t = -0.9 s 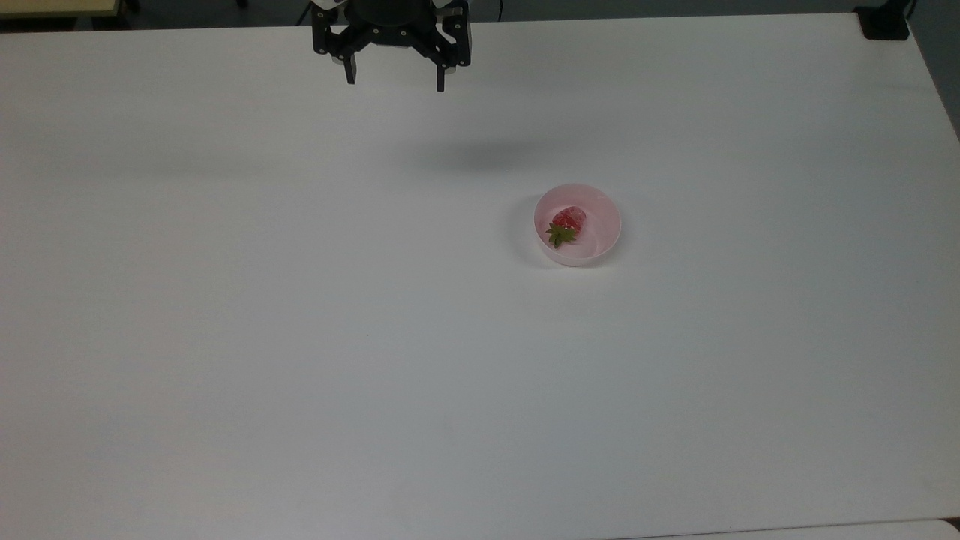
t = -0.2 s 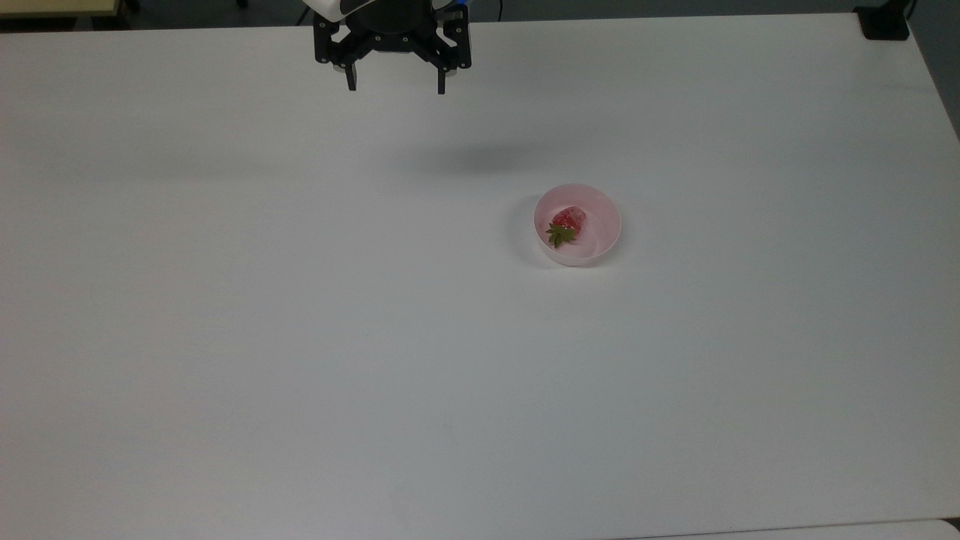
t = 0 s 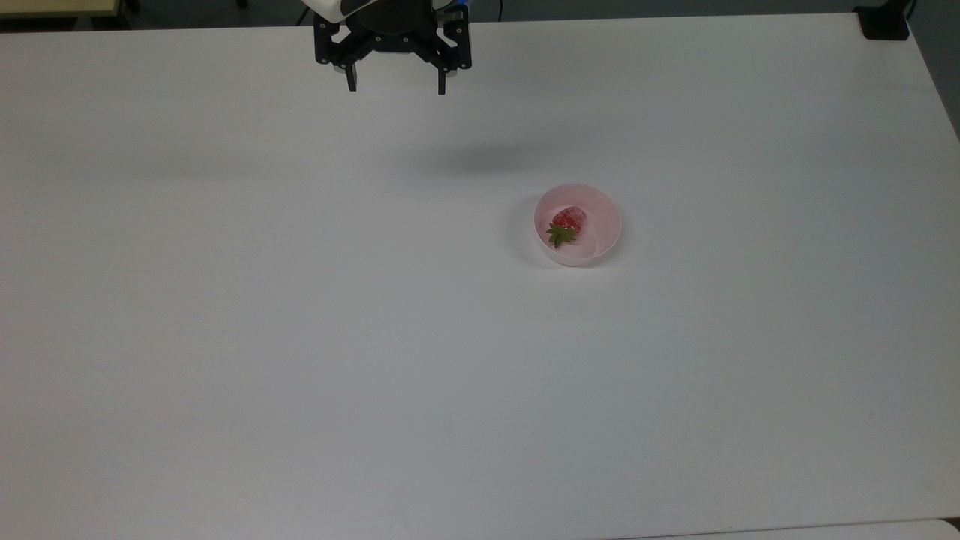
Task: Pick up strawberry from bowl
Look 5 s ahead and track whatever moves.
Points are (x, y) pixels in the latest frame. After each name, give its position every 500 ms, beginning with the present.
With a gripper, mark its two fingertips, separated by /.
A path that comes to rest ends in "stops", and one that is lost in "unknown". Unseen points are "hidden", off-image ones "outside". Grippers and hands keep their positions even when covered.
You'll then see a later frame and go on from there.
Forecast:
black two-finger gripper: (353, 90)/(441, 93) (462, 155)/(541, 147) (543, 200)/(607, 193) (547, 227)/(602, 222) (551, 231)/(602, 224) (555, 237)/(603, 226) (556, 242)/(602, 229) (556, 240)/(598, 227) (553, 238)/(595, 223) (547, 235)/(593, 219) (557, 234)/(586, 222)

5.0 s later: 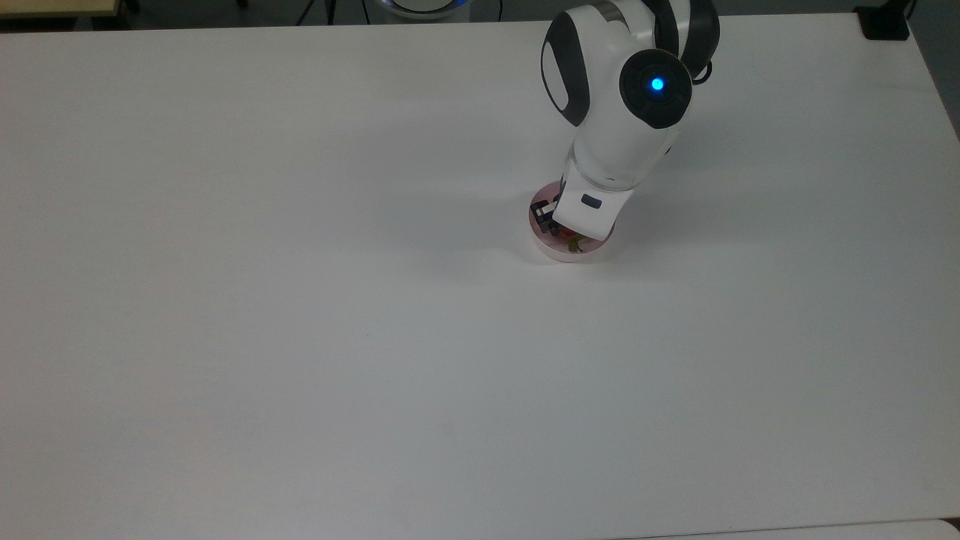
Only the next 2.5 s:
red strawberry: (571, 231) (574, 231) (563, 199) (410, 198) (367, 203) (366, 204)
black two-finger gripper: (558, 234)/(585, 222) (561, 234)/(588, 222) (545, 199)/(577, 187) (394, 197)/(423, 187) (341, 209)/(395, 198) (323, 132)/(402, 131)

